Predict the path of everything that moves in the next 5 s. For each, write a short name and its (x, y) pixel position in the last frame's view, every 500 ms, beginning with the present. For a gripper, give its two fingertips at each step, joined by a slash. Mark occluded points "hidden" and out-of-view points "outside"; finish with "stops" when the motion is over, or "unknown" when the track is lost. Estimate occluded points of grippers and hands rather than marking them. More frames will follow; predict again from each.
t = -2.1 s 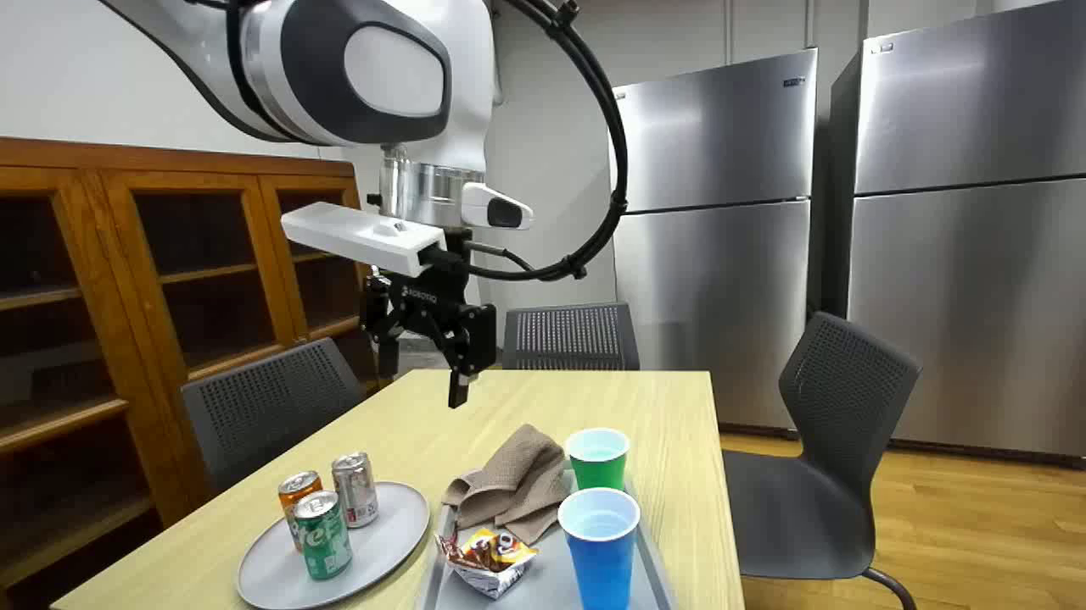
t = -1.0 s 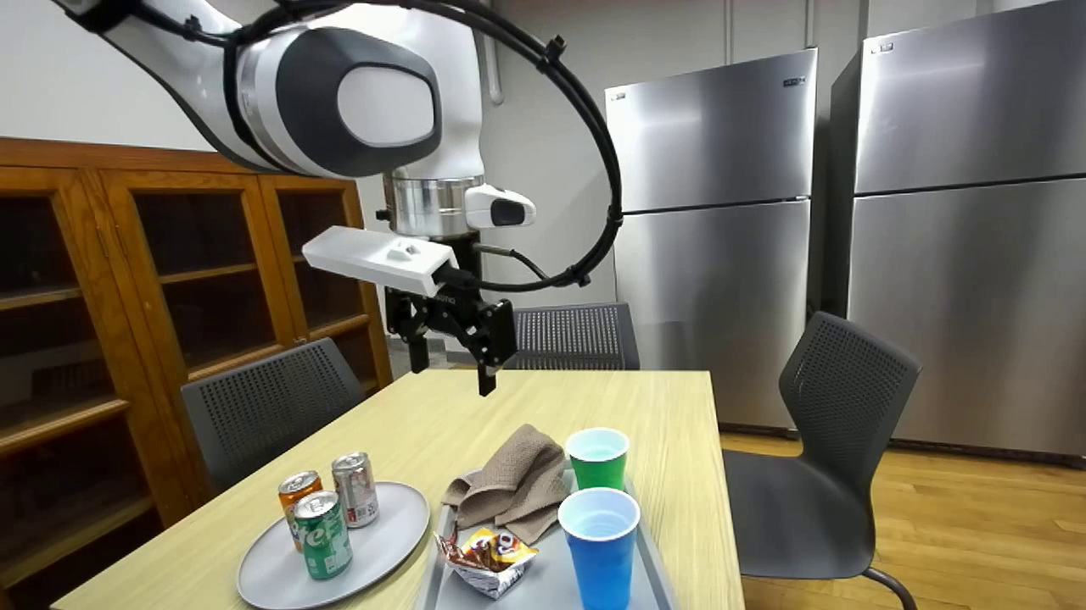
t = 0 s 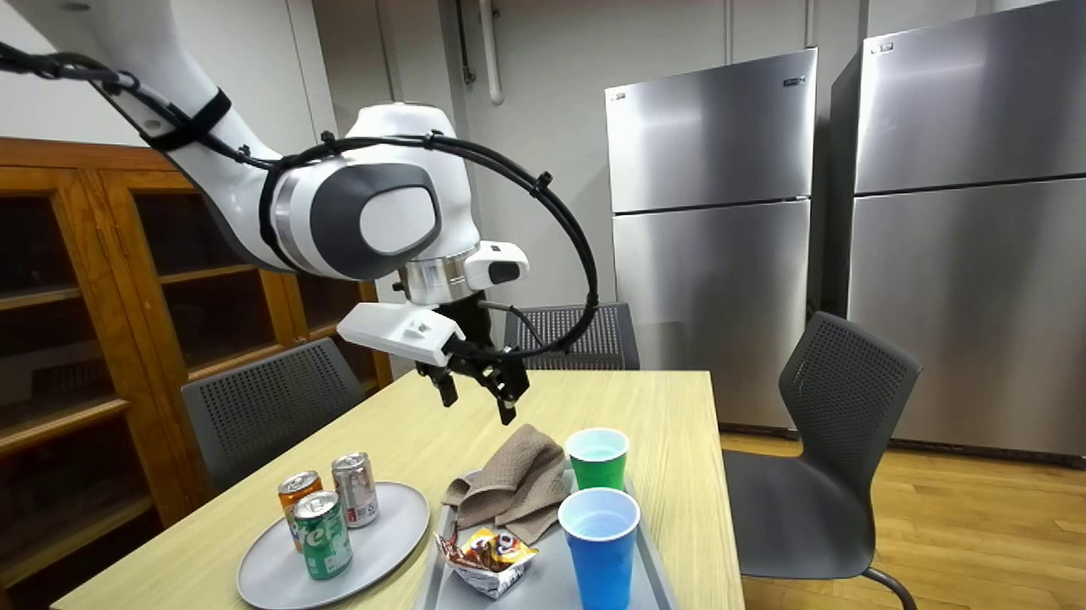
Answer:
gripper: (509, 419)/(453, 405) (513, 432)/(460, 419) (519, 432)/(469, 419) (529, 432)/(481, 421) (528, 435)/(484, 424) (532, 445)/(489, 434) (539, 454)/(498, 444) (548, 461)/(508, 450) (550, 465)/(523, 458) (540, 462)/(536, 460) (539, 436)/(537, 436)

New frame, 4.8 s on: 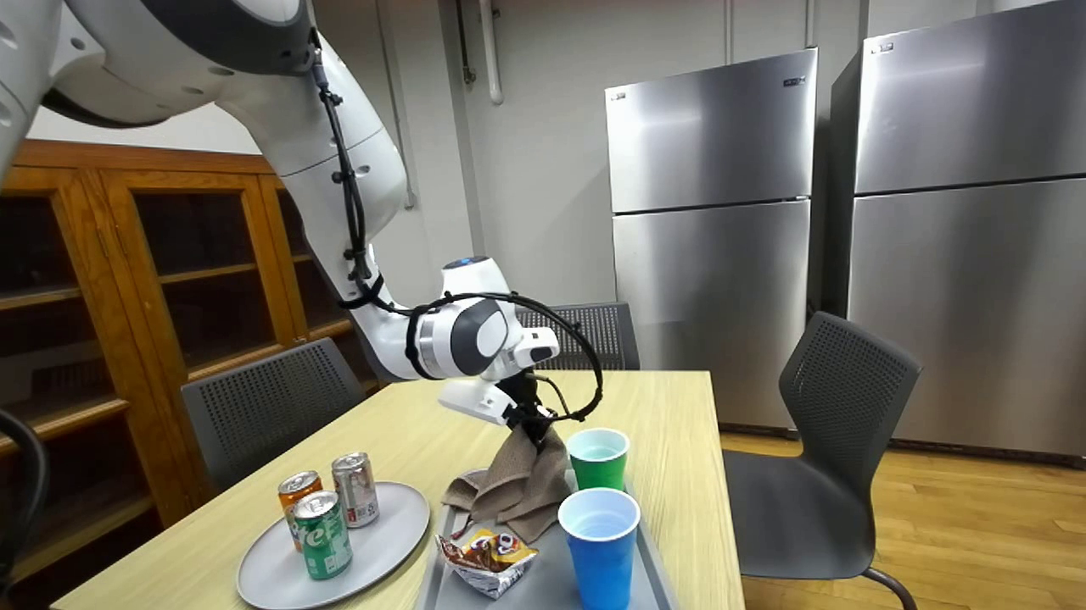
brown towel: (514, 481) (519, 449) (514, 418) (501, 400) (492, 394) (487, 398) (485, 410) (487, 420) stops
gripper: (540, 451)/(538, 450) (537, 410)/(535, 409) (523, 372)/(520, 371) (506, 356)/(504, 356) (493, 349)/(492, 349) (492, 358)/(490, 357) (491, 376)/(489, 375) (497, 393)/(495, 393) (512, 404)/(505, 403) (517, 406)/(492, 399) (520, 388)/(489, 379)

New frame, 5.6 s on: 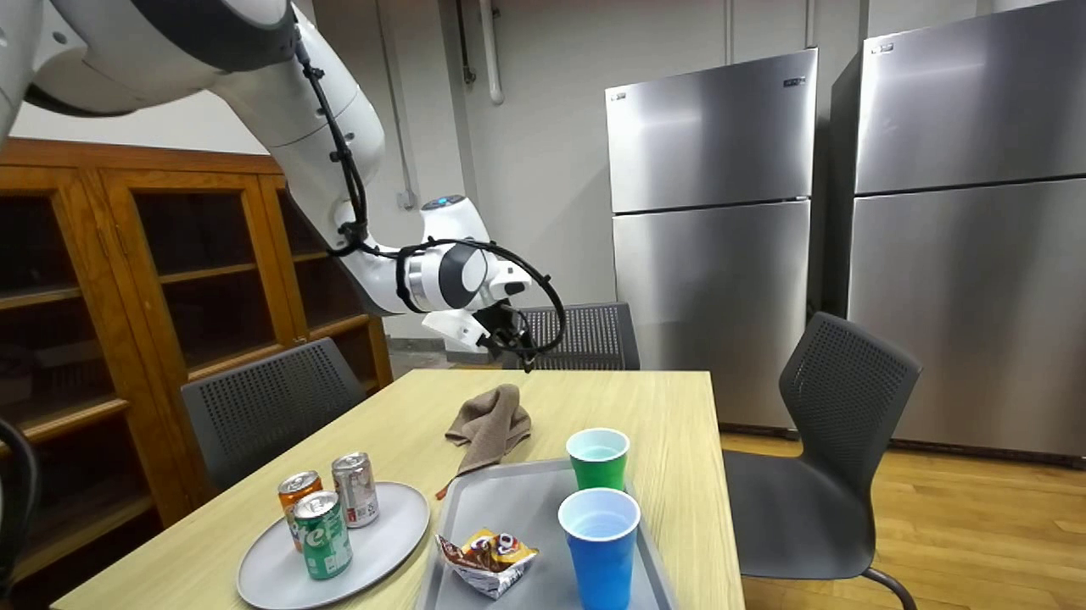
gripper: (530, 368)/(498, 357) (526, 358)/(489, 350) (527, 363)/(484, 357) (535, 374)/(489, 370) (546, 389)/(499, 383) (566, 403)/(516, 397) (576, 418)/(528, 410) (586, 441)/(540, 430) (589, 445)/(546, 433) (592, 446)/(552, 436) (585, 449)/(569, 445)

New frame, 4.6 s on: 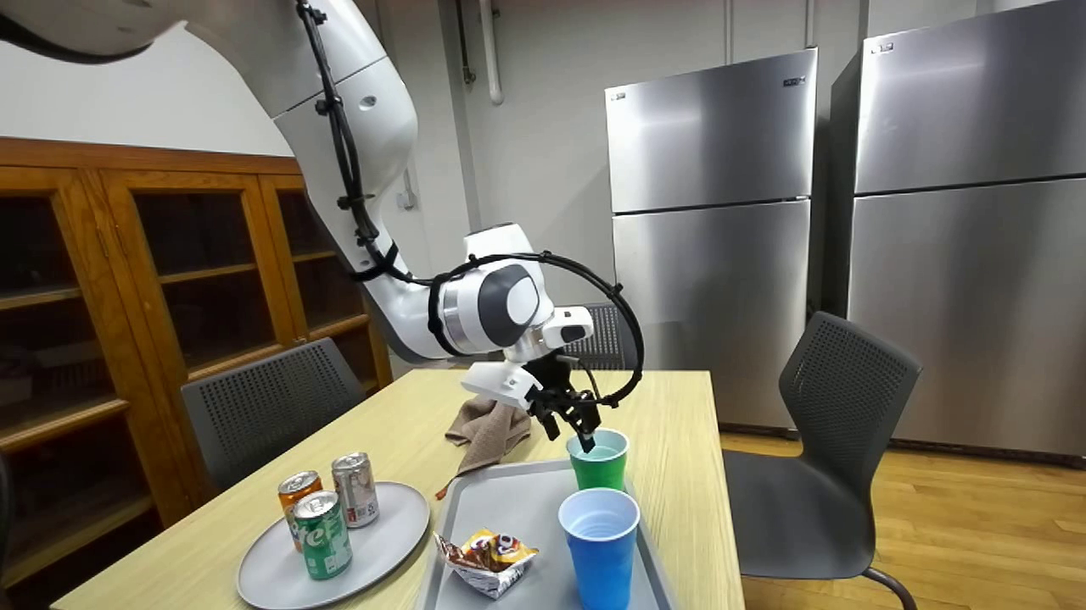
green plastic cup: (599, 471) (599, 471) (600, 465) (607, 454) (619, 437) (631, 420) (641, 416) (649, 423) (651, 428) (652, 434) (651, 438)
gripper: (590, 448)/(555, 438) (583, 449)/(572, 446) (584, 445)/(581, 445) (590, 427)/(588, 427) (603, 413)/(601, 412) (615, 396)/(613, 395) (627, 393)/(625, 393) (635, 400)/(633, 400) (638, 404)/(636, 404) (639, 410)/(637, 410) (644, 414)/(633, 412)

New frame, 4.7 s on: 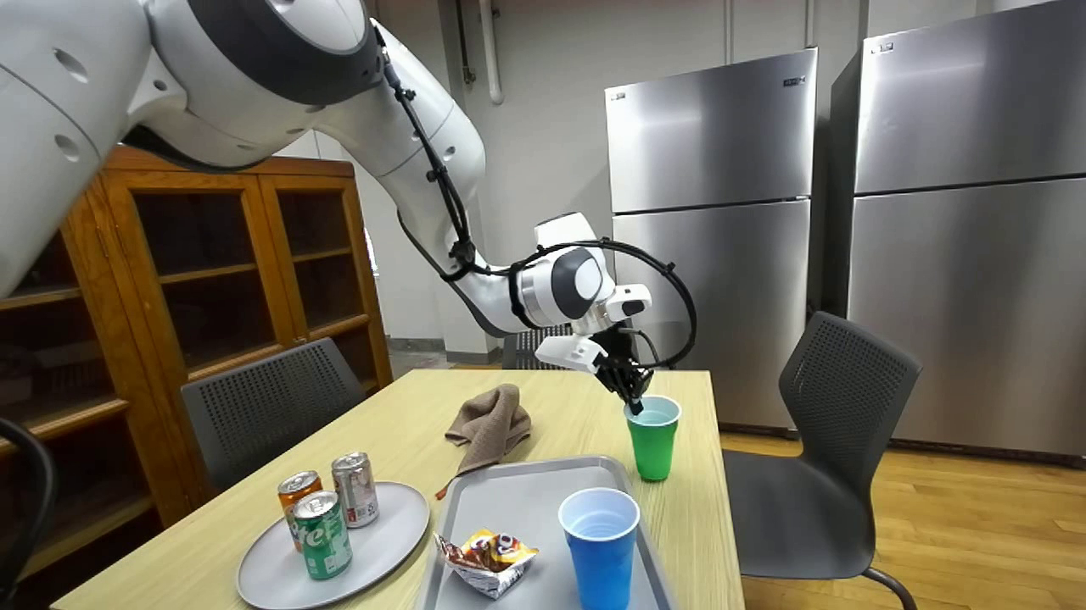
gripper: (639, 412)/(637, 412) (649, 413)/(627, 408) (651, 390)/(613, 383) (629, 374)/(590, 365) (607, 379)/(565, 369) (585, 395)/(539, 384) (573, 417)/(522, 404) (571, 451)/(519, 433) (575, 479)/(522, 458) (583, 504)/(534, 478) (592, 527)/(555, 504)

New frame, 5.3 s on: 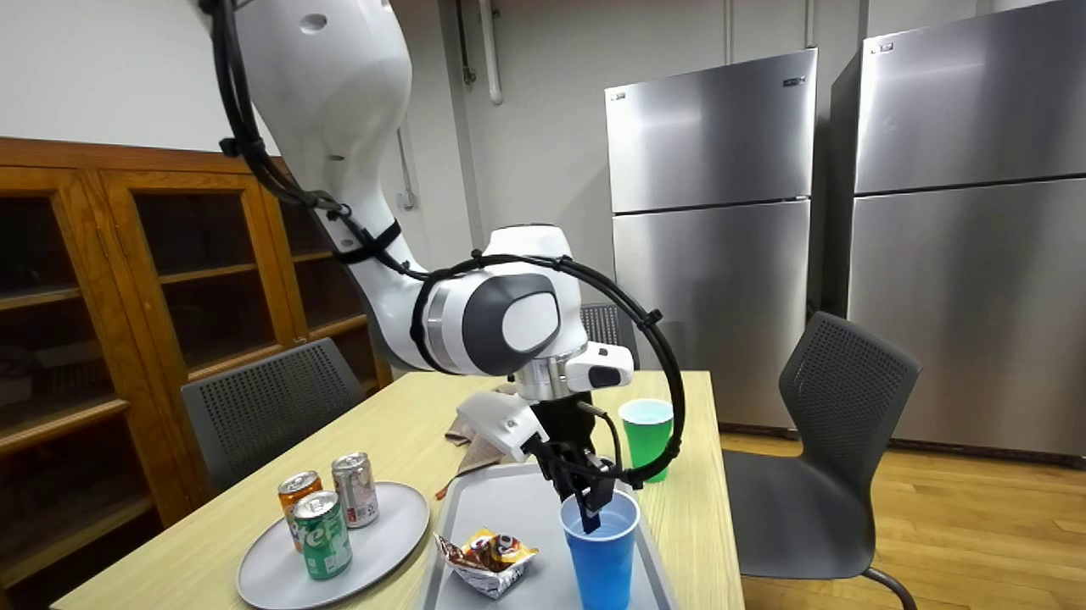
blue plastic cup: (601, 549) (607, 546) (618, 514) (636, 483) (653, 470) (669, 475) (682, 485) stops
gripper: (593, 529)/(571, 515) (590, 518)/(588, 517) (598, 489)/(596, 488) (619, 458)/(617, 457) (634, 446)/(632, 445) (655, 452)/(654, 451) (666, 461)/(665, 460) (668, 465)/(666, 464) (680, 450)/(655, 438) (669, 414)/(625, 395) (624, 405)/(578, 388)

